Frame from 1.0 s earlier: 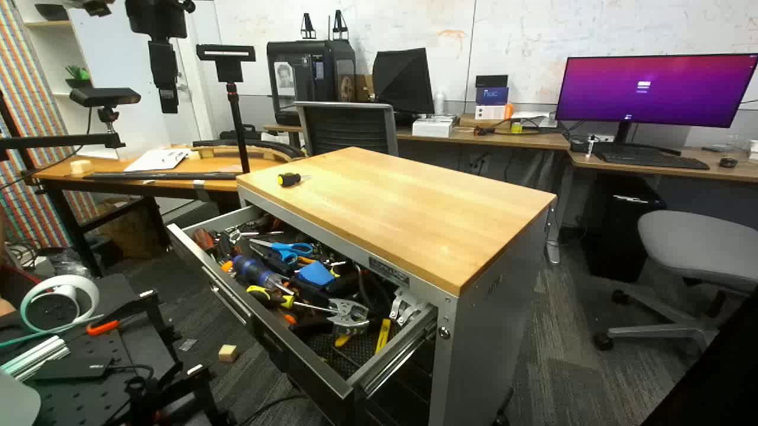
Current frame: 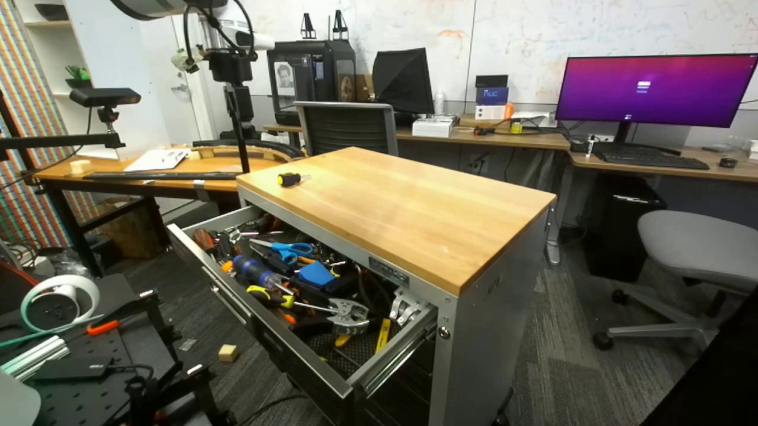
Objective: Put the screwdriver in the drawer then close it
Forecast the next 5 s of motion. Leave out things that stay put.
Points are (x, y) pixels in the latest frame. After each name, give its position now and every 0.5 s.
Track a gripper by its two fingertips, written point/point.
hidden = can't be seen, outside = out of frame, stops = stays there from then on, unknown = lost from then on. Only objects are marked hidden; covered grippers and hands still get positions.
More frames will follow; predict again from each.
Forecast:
stubby black and yellow screwdriver: (291, 179) (291, 179) (291, 179) (291, 178) (281, 181) (255, 190) (235, 200) (236, 213) (237, 225) (241, 233) (252, 228)
black metal tool drawer: (301, 296) (301, 296) (301, 296) (301, 296) (301, 296) (301, 296) (301, 296) (301, 296) (301, 296) (303, 295) (316, 289)
gripper: (250, 140)/(241, 135) (280, 153)/(268, 149) (289, 171)/(274, 166) (298, 185)/(286, 181) (288, 184)/(283, 181) (250, 200)/(247, 197) (237, 206)/(236, 202) (220, 211)/(221, 202) (157, 244)/(157, 237) (173, 269)/(171, 267) (206, 256)/(205, 256)

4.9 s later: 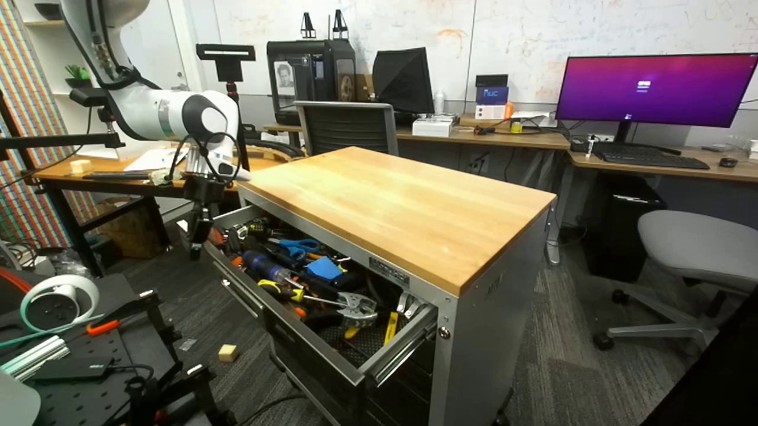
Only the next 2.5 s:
black metal tool drawer: (311, 291) (326, 285) (335, 279) (340, 269) stops
gripper: (195, 260)/(195, 260) (236, 244)/(235, 244) (263, 230)/(262, 230) (272, 221)/(272, 221) (268, 212)/(264, 212) (236, 177)/(224, 174)

